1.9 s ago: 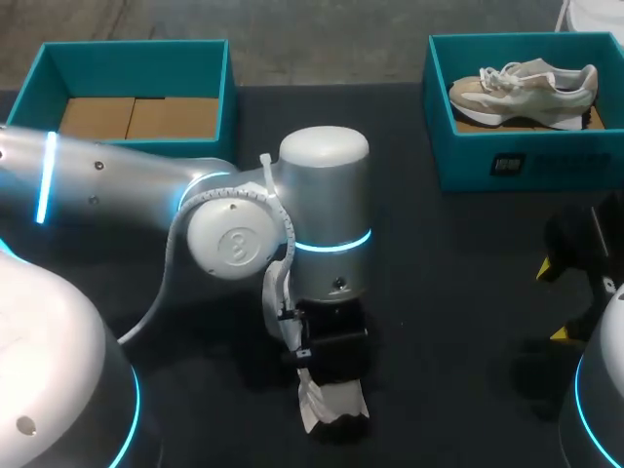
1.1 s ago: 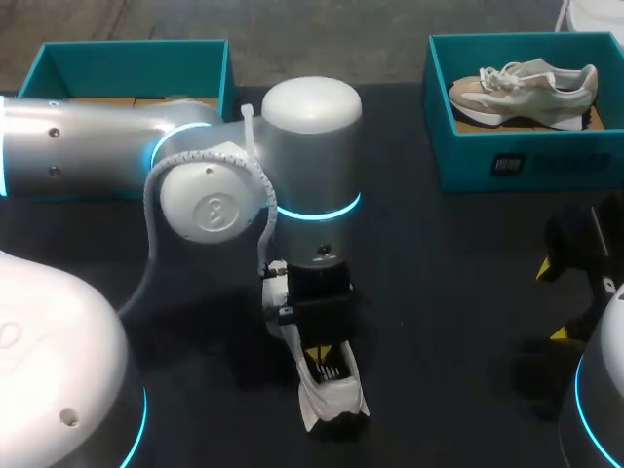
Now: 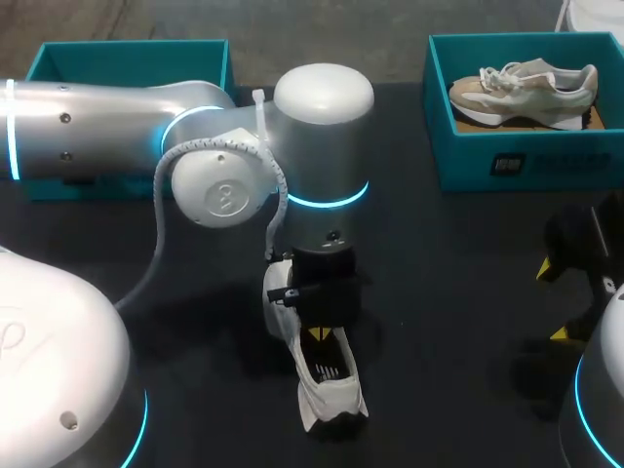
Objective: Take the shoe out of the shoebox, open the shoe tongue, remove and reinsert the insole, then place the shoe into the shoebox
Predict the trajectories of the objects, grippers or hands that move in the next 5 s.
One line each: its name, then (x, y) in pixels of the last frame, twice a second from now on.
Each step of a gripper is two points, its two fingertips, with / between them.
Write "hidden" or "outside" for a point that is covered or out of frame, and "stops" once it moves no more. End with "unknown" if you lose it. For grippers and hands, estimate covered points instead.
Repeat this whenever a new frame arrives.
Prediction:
robot's left gripper: (319, 334)/(318, 334) (324, 336)/(308, 340) (336, 333)/(282, 346) (334, 320)/(280, 334) (327, 299)/(274, 314) (316, 257)/(264, 277) (306, 244)/(277, 255) (310, 274)/(290, 280) (314, 306)/(294, 311) (319, 300)/(299, 307) (320, 307)/(299, 313)

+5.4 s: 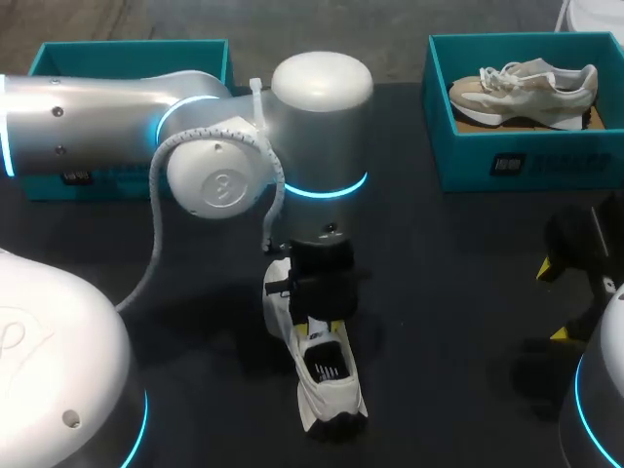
robot's left gripper: (327, 327)/(306, 331) (327, 308)/(304, 314) (323, 305)/(268, 327) (325, 304)/(268, 327) (324, 310)/(272, 341) (323, 328)/(294, 375) (319, 338)/(313, 389) (327, 362)/(329, 420) (335, 371)/(340, 427) (333, 381)/(343, 438) (332, 394)/(341, 450)

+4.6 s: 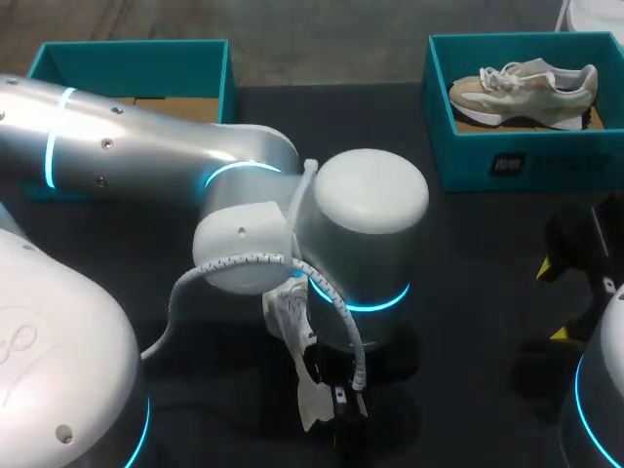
white sneaker with black logo: (315, 345) (315, 345) (316, 341) (319, 332) (313, 277) (295, 214) (277, 183) (259, 159) (241, 134) (226, 112) (212, 90)
robot's left gripper: (332, 383)/(342, 440) (332, 396)/(341, 452) (335, 413)/(339, 441) (337, 415)/(339, 425) (329, 362)/(329, 371) (310, 283)/(310, 291) (299, 275)/(299, 283) (279, 231)/(279, 239) (255, 207)/(255, 214) (230, 175)/(230, 182) (198, 134)/(198, 140)

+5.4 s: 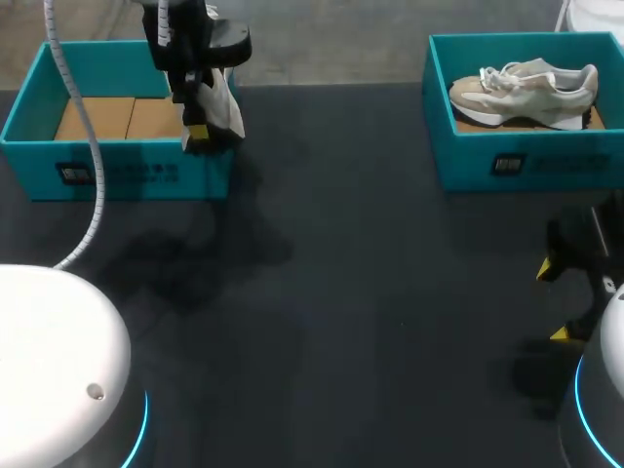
white sneaker with black logo: (201, 72) (180, 44) (159, 16) (154, 10) (130, 8) (107, 7) (89, 7) (83, 8) (85, 16) (89, 25) (93, 34)
robot's left gripper: (202, 130)/(201, 136) (176, 88)/(175, 94) (155, 54)/(154, 59) (148, 40)/(147, 45) (124, 36)/(124, 40) (90, 32)/(89, 36) (56, 36)/(52, 40) (35, 36)/(28, 39) (32, 43)/(24, 45) (13, 42)/(5, 43) (13, 48)/(5, 49)

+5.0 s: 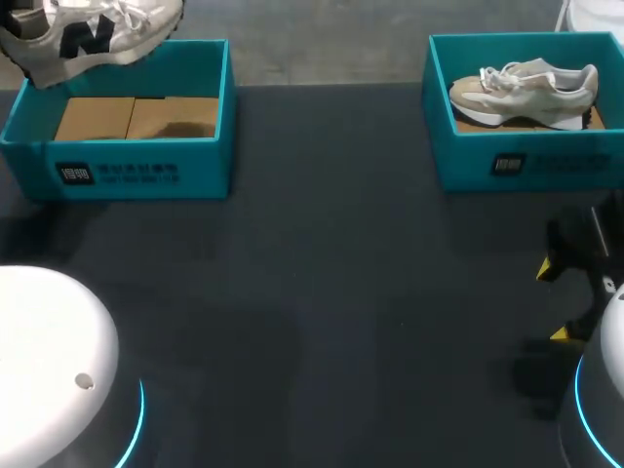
white sneaker with black logo: (93, 34) (102, 50) (111, 67) (120, 83) (124, 98) (129, 111) (125, 118) (124, 124) (128, 133) (131, 137) (133, 138)
robot's left gripper: (13, 48)/(5, 49) (22, 56)/(14, 55) (36, 68)/(28, 66) (44, 84)/(36, 83) (49, 98)/(41, 97) (55, 109)/(48, 108) (48, 117)/(40, 115) (48, 123)/(41, 121) (53, 129)/(46, 127) (57, 137)/(50, 135) (60, 141)/(54, 140)

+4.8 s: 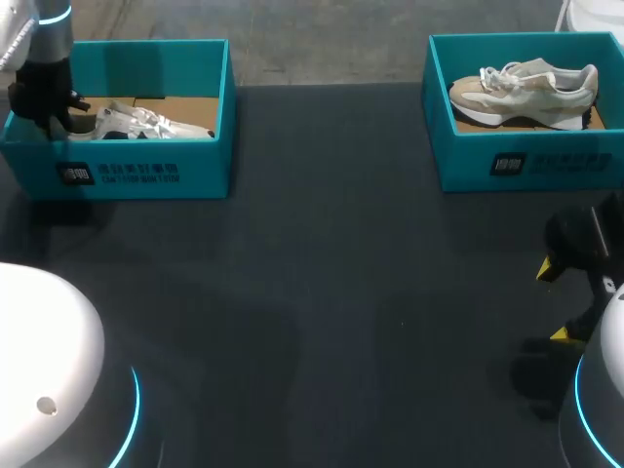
robot's left gripper: (60, 139)/(53, 137) (61, 143)/(54, 141) (61, 144)/(55, 142) (81, 142)/(46, 134) (86, 121)/(43, 115) (70, 97)/(23, 92) (54, 86)/(3, 81) (46, 85)/outside stops
robot's right gripper: (557, 337)/(545, 283) (557, 337)/(545, 283) (557, 337)/(545, 283) (557, 337)/(545, 283) (557, 337)/(545, 283) (557, 337)/(545, 283) (557, 337)/(545, 283) (557, 337)/(545, 283) (562, 338)/(548, 284) (572, 288)/(575, 240) (552, 227)/(567, 187)

